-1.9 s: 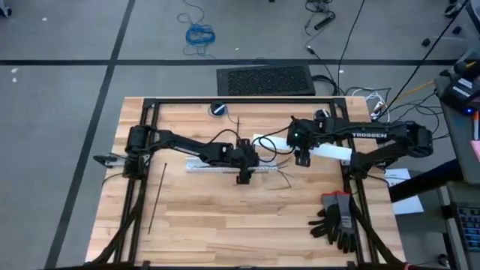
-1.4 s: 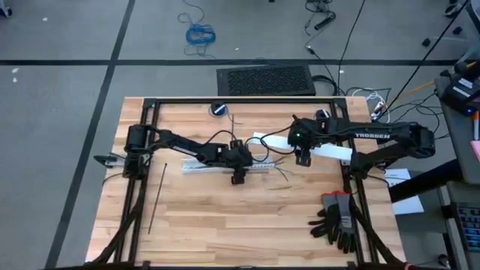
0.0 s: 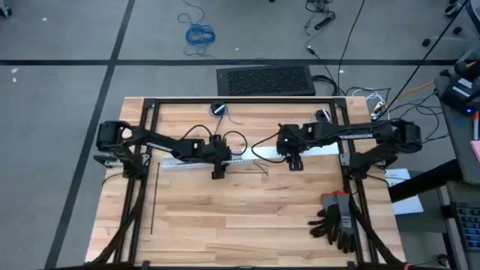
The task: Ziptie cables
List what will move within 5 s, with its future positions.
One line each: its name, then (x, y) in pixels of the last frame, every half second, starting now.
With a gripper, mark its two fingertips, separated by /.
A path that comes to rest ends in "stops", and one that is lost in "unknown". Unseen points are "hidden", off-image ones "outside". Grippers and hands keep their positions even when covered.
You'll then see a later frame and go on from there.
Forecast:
white duct cover: (290, 151) (287, 151) (287, 149) (291, 147) (295, 145) (299, 143) (301, 145) (297, 151) (294, 152) stops
left gripper: (222, 164)/(222, 161) (222, 164)/(222, 161) (222, 164)/(222, 161) (227, 164)/(226, 158) (232, 165)/(230, 154) (237, 165)/(234, 151) (242, 166)/(240, 152) stops
right gripper: (287, 157)/(287, 146) (284, 157)/(283, 146) (283, 156)/(282, 143) (287, 154)/(286, 141) (291, 152)/(291, 139) (295, 149)/(295, 137) (298, 151)/(298, 139) (295, 157)/(294, 145) (292, 158)/(291, 146) stops

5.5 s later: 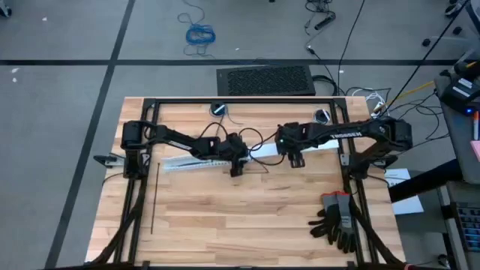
white duct cover: (292, 147) (292, 147) (291, 149) (289, 149) (287, 150) (287, 150) (287, 150) (285, 149) (285, 149) (287, 154) (292, 162)
right gripper: (289, 154)/(287, 141) (289, 154)/(288, 141) (288, 155)/(286, 143) (285, 156)/(284, 143) (279, 155)/(277, 141) (270, 155)/(269, 141) (266, 158)/(264, 145) (262, 158)/(260, 146) (259, 158)/(257, 146) (259, 159)/(257, 148) (257, 160)/(255, 151)

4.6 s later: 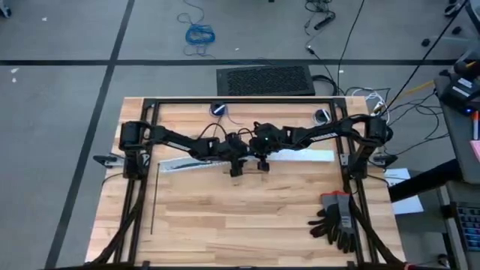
white duct cover: (288, 154) (293, 164) (290, 157) (292, 160) (292, 158) (292, 157) (292, 158) (292, 158) (291, 157) (290, 155) (288, 154)
right gripper: (259, 159)/(257, 148) (257, 160)/(255, 152) (255, 161)/(253, 155) (253, 160)/(253, 156) (253, 160)/(253, 156) (253, 160)/(253, 156) (253, 160)/(252, 156) (253, 160)/(252, 156) (250, 160)/(250, 156) stops

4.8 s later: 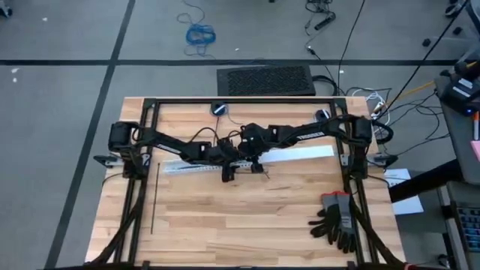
white duct cover: (289, 154) (288, 153) (287, 152) (287, 151) (285, 151) (282, 152) stops

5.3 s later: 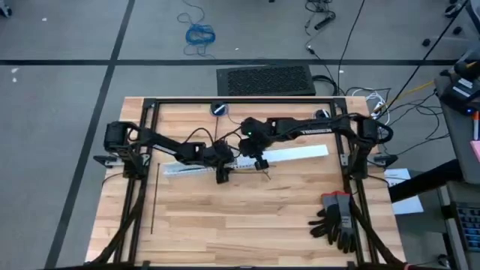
white duct cover: (283, 155) (275, 157) (273, 158) (272, 158) (272, 159) (272, 159) (272, 159) (271, 157) (269, 155) (274, 155) (274, 157)
left gripper: (228, 169)/(226, 157) (227, 169)/(225, 157) (229, 170)/(225, 156) (228, 171)/(224, 156) (224, 172)/(220, 156) (220, 172)/(216, 155) (219, 172)/(215, 156) (217, 170)/(215, 158) (217, 170)/(215, 157) (222, 170)/(219, 157) (225, 171)/(221, 157)
right gripper: (245, 156)/(244, 151) (238, 161)/(237, 157) (235, 161)/(235, 157) stops

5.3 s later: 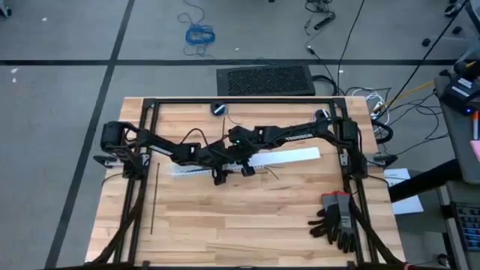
white duct cover: (275, 157) (274, 158) (274, 158) (274, 158) (274, 157) (274, 157) (272, 158) (269, 161) (268, 163) (264, 162) (261, 162)
left gripper: (227, 172)/(223, 156) (225, 172)/(220, 156) (223, 172)/(218, 155) (221, 172)/(216, 156) (222, 173)/(217, 157) (222, 172)/(218, 157) (223, 172)/(218, 158) (223, 172)/(219, 158) (219, 172)/(216, 159) (213, 173)/(210, 160) (209, 173)/(207, 160)

